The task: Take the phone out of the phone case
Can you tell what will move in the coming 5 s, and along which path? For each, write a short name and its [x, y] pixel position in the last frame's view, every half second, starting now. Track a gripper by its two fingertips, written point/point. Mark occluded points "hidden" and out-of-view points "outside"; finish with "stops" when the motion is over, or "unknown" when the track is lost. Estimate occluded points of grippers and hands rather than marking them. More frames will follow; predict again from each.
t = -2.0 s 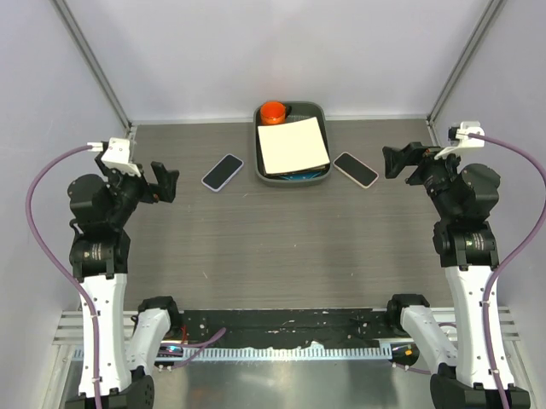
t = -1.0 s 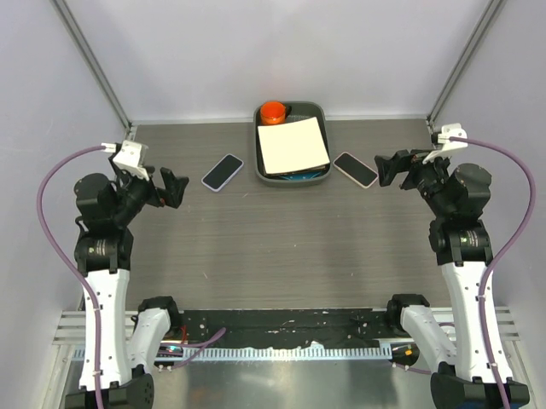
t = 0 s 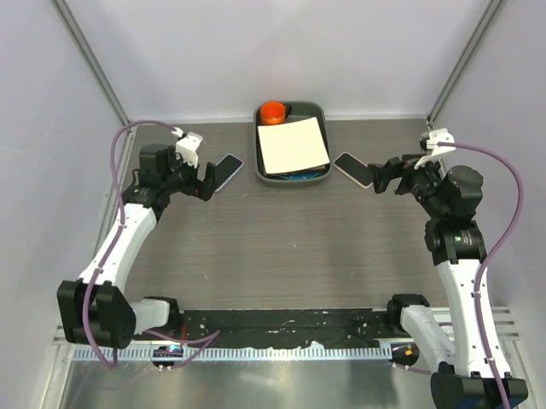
phone in lavender case: [223, 172] [223, 172] [223, 172] [223, 172] [223, 172] [224, 173] [224, 173] [223, 176] [222, 190] [228, 209] [234, 223]
robot's left gripper: [192, 172]/[217, 184] [199, 177]/[222, 190] [202, 169]/[224, 183] [206, 165]/[226, 180] [210, 171]/[228, 187] [213, 173]/[229, 188] [215, 176]/[225, 184] [213, 176]/[226, 186] [212, 191]/[225, 201] [218, 210]/[232, 221] [223, 225]/[239, 234]
robot's right gripper: [371, 164]/[403, 155] [368, 167]/[399, 157] [367, 167]/[397, 157] [365, 168]/[395, 157] [365, 168]/[395, 157] [365, 168]/[395, 157] [365, 168]/[395, 157] [366, 168]/[396, 157] [362, 171]/[392, 159] [353, 181]/[378, 166] [352, 180]/[377, 166]

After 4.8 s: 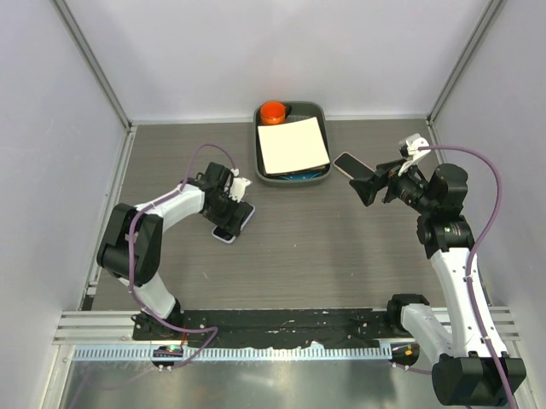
phone in lavender case: [234, 222] [235, 225] [237, 227] [239, 229] [241, 232] [254, 232] [263, 227] [266, 225] stops
robot's left gripper: [222, 223]/[237, 233] [224, 227]/[240, 236] [222, 230]/[241, 242] [223, 234]/[243, 247] [225, 241]/[242, 256] [244, 250]/[256, 270] [262, 244]/[272, 264] [274, 237]/[281, 259] [267, 215]/[266, 244] [256, 206]/[253, 232] [257, 207]/[253, 232]

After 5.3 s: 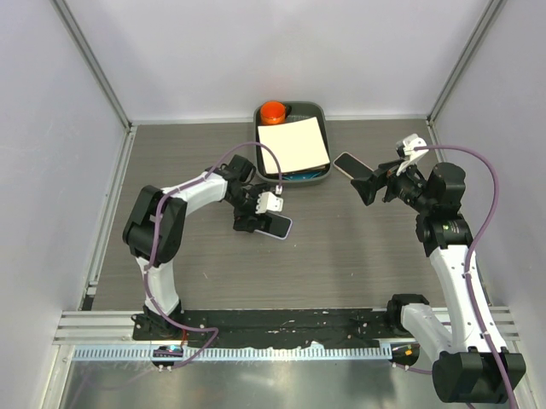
phone in lavender case: [269, 224] [269, 224] [270, 220] [270, 218] [270, 218] [270, 218] [266, 225] [267, 235] [273, 240] [278, 245] [278, 245]
robot's left gripper: [257, 206]/[253, 231] [258, 206]/[253, 231] [259, 201]/[256, 228] [259, 203]/[255, 228] [257, 207]/[253, 229] [255, 209]/[253, 228] [252, 218]/[252, 237] [251, 228]/[252, 248] [259, 231]/[260, 252] [262, 235]/[263, 255] [268, 230]/[268, 256]
robot's right gripper: [354, 180]/[379, 165] [354, 180]/[380, 165] [354, 180]/[380, 165] [354, 180]/[380, 165] [354, 180]/[380, 165] [354, 180]/[380, 165] [347, 183]/[370, 170] [328, 192]/[345, 183] [312, 206]/[326, 200] [311, 209]/[326, 203] [322, 198]/[339, 190]

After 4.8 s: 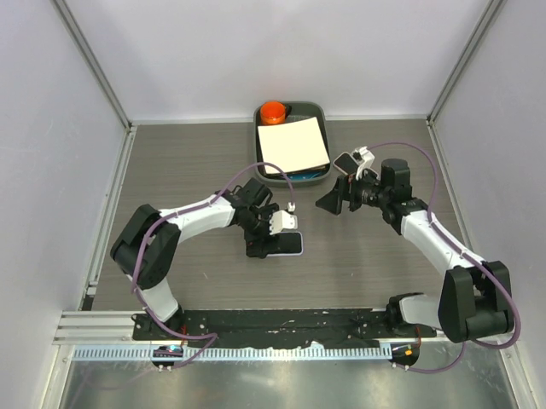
phone in lavender case: [278, 245] [278, 245] [278, 243] [277, 241] [275, 242] [276, 239] [278, 234] [281, 233] [285, 233] [286, 233] [288, 237]
robot's left gripper: [265, 231]/[265, 257] [275, 232]/[274, 258] [281, 230]/[280, 256] [281, 235]/[280, 251] [275, 238]/[275, 257] [278, 229]/[279, 249] [280, 221]/[282, 243] [283, 219]/[285, 241] [287, 221]/[288, 244] [288, 222]/[289, 245] [291, 220]/[292, 242]
robot's right gripper: [318, 202]/[333, 195] [327, 194]/[344, 185] [327, 195]/[344, 186] [328, 194]/[345, 186] [328, 195]/[344, 187] [324, 196]/[339, 190] [314, 204]/[325, 199] [306, 215]/[315, 210] [301, 224]/[309, 220] [298, 230]/[303, 228] [298, 234]/[298, 234]

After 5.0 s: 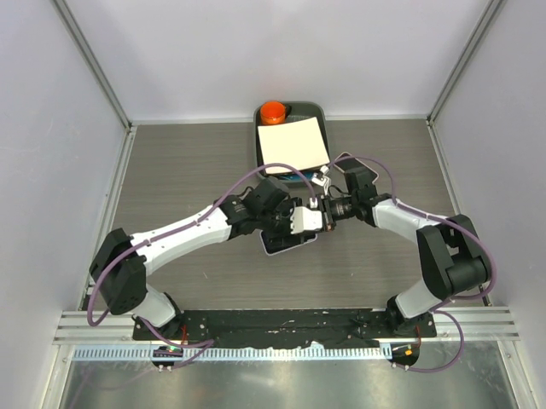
phone in lavender case: [288, 237] [292, 230] [300, 210] [300, 184] [298, 179] [299, 178] [297, 176] [288, 177] [276, 182] [269, 183] [266, 180]
robot's left gripper: [291, 220]/[292, 243] [295, 217]/[296, 234] [249, 166]/[268, 193] [253, 174]/[265, 190] [246, 157]/[259, 167] [233, 163]/[247, 161] [242, 164]/[248, 162] [248, 170]/[259, 179] [256, 174]/[264, 181] [258, 176]/[264, 181] [258, 177]/[263, 181]
robot's right gripper: [298, 234]/[298, 234] [301, 229]/[302, 228] [311, 213]/[312, 212] [313, 183]/[314, 180] [310, 180]/[311, 178] [312, 180]/[313, 178] [311, 180]/[312, 178] [299, 177]/[299, 175] [287, 182]/[287, 181] [282, 182]/[282, 180] [277, 179]/[277, 178]

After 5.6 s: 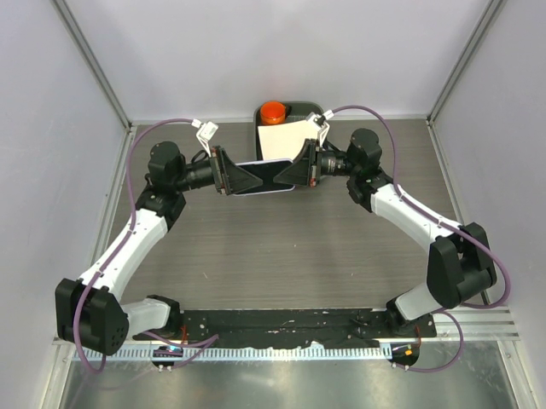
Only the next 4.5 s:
robot's right gripper: [275, 178]/[275, 176] [275, 177]/[275, 176] [274, 174]/[274, 173] [275, 176]/[275, 174] [277, 174]/[278, 168] [289, 168]/[290, 158] [296, 161]/[296, 154] [287, 160]/[287, 157] [283, 157]/[282, 156] [281, 160]/[280, 159]

